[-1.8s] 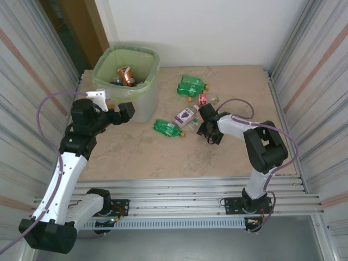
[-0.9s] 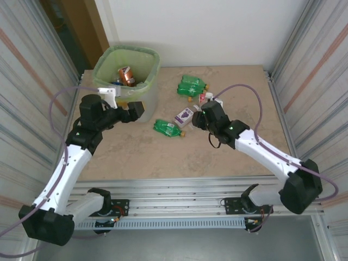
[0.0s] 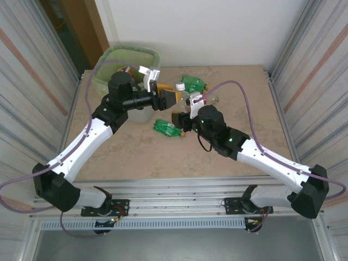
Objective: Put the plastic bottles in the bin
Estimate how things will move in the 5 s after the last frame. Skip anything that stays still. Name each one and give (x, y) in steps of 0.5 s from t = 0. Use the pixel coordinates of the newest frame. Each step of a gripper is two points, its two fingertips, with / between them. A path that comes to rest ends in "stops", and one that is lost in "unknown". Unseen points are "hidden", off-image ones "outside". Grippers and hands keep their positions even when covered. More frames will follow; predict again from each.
clear bottle with white cap: (182, 101) (179, 99) (177, 98) (175, 95) (155, 77) (135, 59) (131, 63) (132, 70) (139, 68) (143, 69) (141, 70)
robot's left gripper: (172, 89)/(180, 95) (177, 89)/(182, 93) (176, 87)/(182, 90) (176, 85)/(178, 86) (162, 69)/(166, 70) (127, 35)/(132, 35) (118, 42)/(122, 41) (125, 57)/(132, 55) (120, 54)/(131, 52) (117, 59)/(130, 59) (122, 86)/(137, 88)
robot's right gripper: (174, 111)/(185, 107) (172, 110)/(182, 105) (170, 111)/(180, 106) (168, 111)/(178, 107) (166, 111)/(186, 103) (175, 109)/(196, 104) (193, 107)/(214, 110) (180, 121)/(199, 120) (166, 128)/(184, 122) (161, 133)/(178, 124) (161, 136)/(176, 127)

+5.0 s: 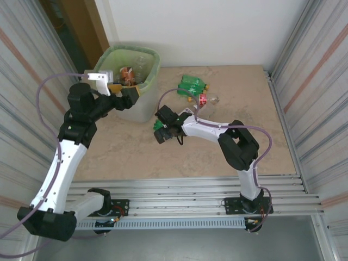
green bottle with yellow cap: (168, 128) (168, 128) (168, 124) (166, 123) (163, 118) (163, 107) (161, 101) (158, 100) (147, 88) (135, 73) (125, 63)
robot's left gripper: (122, 86)/(137, 88) (121, 98)/(136, 99) (120, 99)/(136, 99) (120, 100)/(135, 100) (117, 101)/(134, 99) (128, 103)/(144, 103) (147, 96)/(160, 97) (156, 91)/(165, 91) (157, 79)/(163, 80) (128, 41)/(137, 42) (120, 51)/(129, 50)
robot's right gripper: (161, 136)/(176, 127) (161, 136)/(176, 127) (161, 139)/(174, 131) (164, 137)/(169, 133) (166, 136)/(171, 133) (166, 124)/(172, 121) (164, 118)/(170, 114) (161, 118)/(166, 114) (159, 118)/(175, 108) (172, 115)/(194, 107) (194, 107)/(216, 107)

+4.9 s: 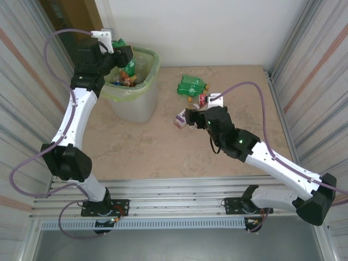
green bottle with yellow cap: (125, 60) (126, 75) (130, 79) stops
clear bottle with green neck band: (202, 116) (202, 116) (202, 116) (202, 116) (202, 116) (202, 116) (203, 117) (207, 117) (210, 116) (203, 103) (190, 96)
robot's left gripper: (120, 47)/(129, 47) (118, 60)/(133, 59) (111, 60)/(130, 59) (110, 71)/(130, 71) (115, 92)/(135, 92) (117, 93)/(136, 93) (118, 94)/(137, 93) (119, 94)/(138, 93) (119, 93)/(137, 91) (127, 94)/(144, 94) (152, 87)/(166, 92)
robot's right gripper: (191, 108)/(213, 106) (203, 109)/(224, 113) (203, 114)/(223, 117) (199, 115)/(218, 120) (198, 114)/(216, 121) (193, 118)/(209, 124) (194, 122)/(206, 126) (198, 125)/(205, 128) (203, 129)/(210, 131) (197, 115)/(205, 116) (184, 108)/(192, 107)

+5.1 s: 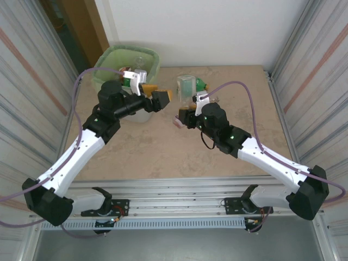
clear bottle with green neck band: (187, 95) (181, 94) (174, 93) (164, 86) (135, 60) (123, 56) (123, 68) (118, 76) (115, 81) stops
robot's left gripper: (158, 87)/(171, 93) (171, 88)/(180, 93) (173, 88)/(179, 91) (165, 83)/(171, 85) (129, 52)/(137, 53) (115, 49)/(124, 47) (121, 60)/(129, 58) (114, 65)/(127, 61) (106, 64)/(123, 62) (106, 60)/(128, 60) (110, 82)/(131, 83)
robot's right gripper: (181, 109)/(189, 107) (171, 109)/(178, 105) (169, 109)/(177, 105) (169, 114)/(188, 105) (180, 113)/(200, 105) (185, 114)/(205, 108) (187, 115)/(207, 109) (185, 116)/(206, 110) (184, 116)/(205, 111) (188, 111)/(209, 111) (182, 112)/(201, 115)

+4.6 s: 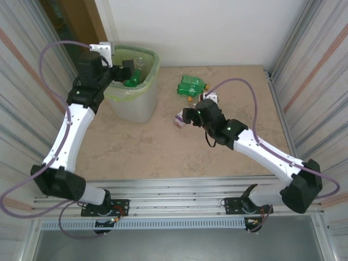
bottle with purple grape label: (185, 116) (185, 116) (185, 116) (185, 116) (185, 116) (183, 117) (182, 116) (183, 107) (185, 100) (182, 100) (182, 100)
robot's left gripper: (107, 61)/(129, 61) (109, 87)/(131, 87) (111, 93)/(131, 92) (113, 93)/(133, 92) (114, 94)/(133, 93) (115, 95)/(134, 94) (116, 95)/(135, 94) (133, 96)/(151, 97) (166, 95)/(179, 100) (177, 96)/(186, 99) (181, 96)/(185, 98)
robot's right gripper: (188, 111)/(209, 111) (180, 113)/(199, 117) (177, 113)/(195, 118) (175, 113)/(192, 118) (176, 116)/(192, 120) (179, 122)/(190, 124) (176, 128)/(188, 128) (177, 117)/(189, 114) (179, 110)/(192, 107) (176, 112)/(189, 107) (176, 112)/(189, 107)

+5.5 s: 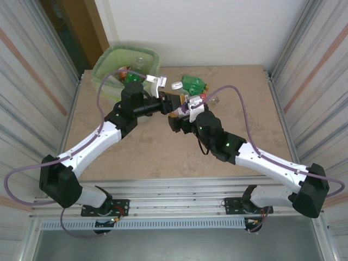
bottle with purple grape label: (181, 101) (153, 82) (125, 63) (119, 63) (119, 69) (119, 74) stops
robot's left gripper: (179, 96)/(184, 98) (151, 78)/(156, 79) (114, 55)/(121, 54) (113, 56)/(119, 54) (109, 63)/(119, 60) (98, 62)/(112, 58) (113, 67)/(125, 68) (108, 74)/(121, 75) (107, 67)/(122, 69) (99, 77)/(122, 79) (96, 109)/(116, 106)
robot's right gripper: (173, 113)/(193, 105) (185, 112)/(207, 105) (204, 108)/(226, 106) (205, 110)/(227, 110) (205, 112)/(226, 112) (205, 112)/(226, 112) (205, 111)/(227, 111) (211, 108)/(232, 111) (218, 96)/(238, 102) (211, 93)/(229, 96) (202, 91)/(218, 90)

